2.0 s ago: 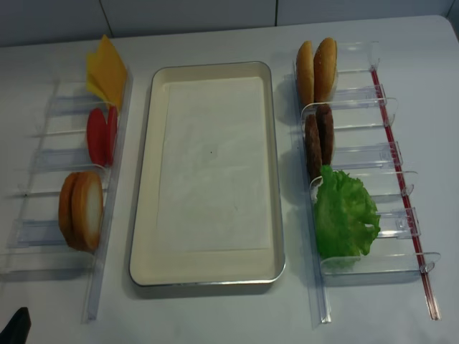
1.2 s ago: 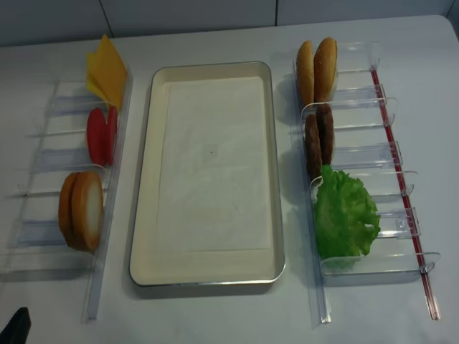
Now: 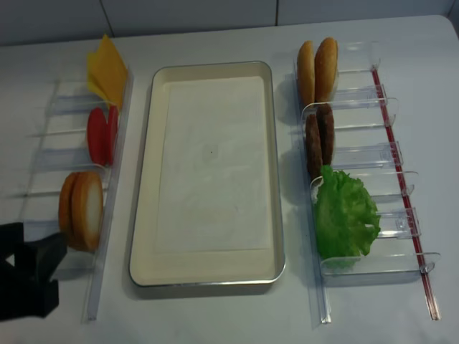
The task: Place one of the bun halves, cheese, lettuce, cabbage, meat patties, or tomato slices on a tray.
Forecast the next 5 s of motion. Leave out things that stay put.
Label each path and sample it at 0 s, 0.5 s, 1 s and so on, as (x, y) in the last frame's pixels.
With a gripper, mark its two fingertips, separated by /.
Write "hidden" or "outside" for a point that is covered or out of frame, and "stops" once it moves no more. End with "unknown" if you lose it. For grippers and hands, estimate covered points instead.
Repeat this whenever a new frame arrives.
bun half with pale cut face: (87, 211) (87, 211) (87, 211) (87, 211) (87, 211) (87, 211) (87, 211) (87, 203) (100, 173) (153, 157) (178, 172)
black robot gripper: (63, 236)/(20, 224) (76, 187)/(41, 176) (92, 176)/(71, 150) (97, 183)/(79, 157) (100, 189)/(81, 166) (100, 193)/(81, 176) (97, 194)/(81, 183) (93, 186)/(80, 176) (100, 157)/(87, 146) (148, 142)/(135, 135) (174, 156)/(163, 148)

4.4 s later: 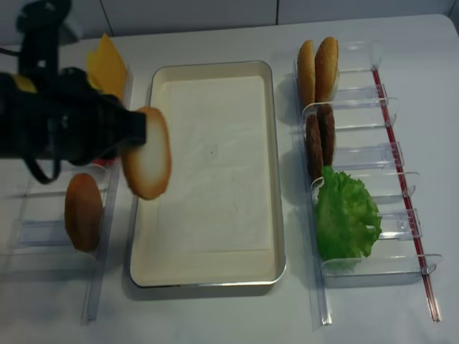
bun half with pale cut face: (146, 153) (171, 168) (197, 183) (215, 197) (209, 203) (206, 208) stops
black robot gripper: (141, 138)/(128, 131) (167, 152)/(156, 144) (193, 166)/(183, 158) (211, 180)/(203, 171) (203, 192)/(196, 184) (203, 201)/(196, 188) (180, 180)/(172, 158) (144, 142)/(134, 110) (108, 104)/(96, 61) (41, 162)/(17, 135) (19, 264)/(0, 238)

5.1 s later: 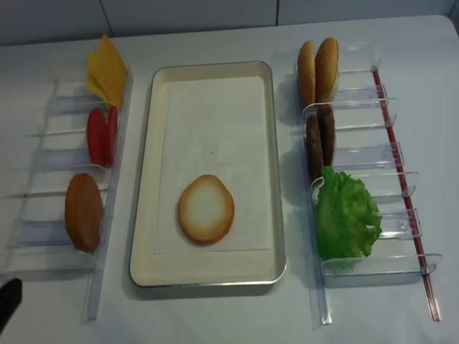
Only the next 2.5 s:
black robot gripper: (17, 282)/(0, 254) (29, 300)/(1, 270) (41, 317)/(2, 285) (51, 331)/(2, 296) (40, 321)/(1, 289) (24, 310)/(0, 286)

